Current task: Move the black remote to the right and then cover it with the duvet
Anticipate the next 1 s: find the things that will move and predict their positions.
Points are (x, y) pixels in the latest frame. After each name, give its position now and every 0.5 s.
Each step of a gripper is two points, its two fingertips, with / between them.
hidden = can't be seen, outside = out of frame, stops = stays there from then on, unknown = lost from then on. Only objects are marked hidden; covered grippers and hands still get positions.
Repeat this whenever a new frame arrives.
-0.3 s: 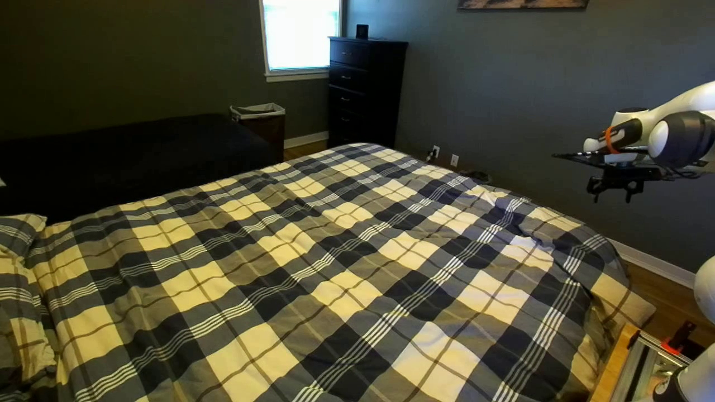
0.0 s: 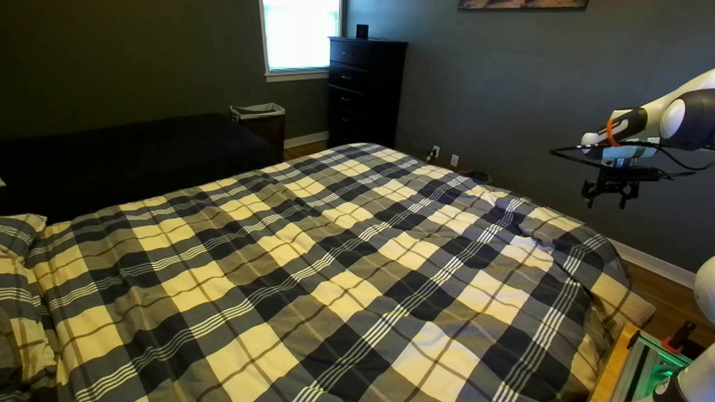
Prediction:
gripper: (623, 208)/(593, 207) (617, 209)/(587, 209) (609, 208)/(579, 208)

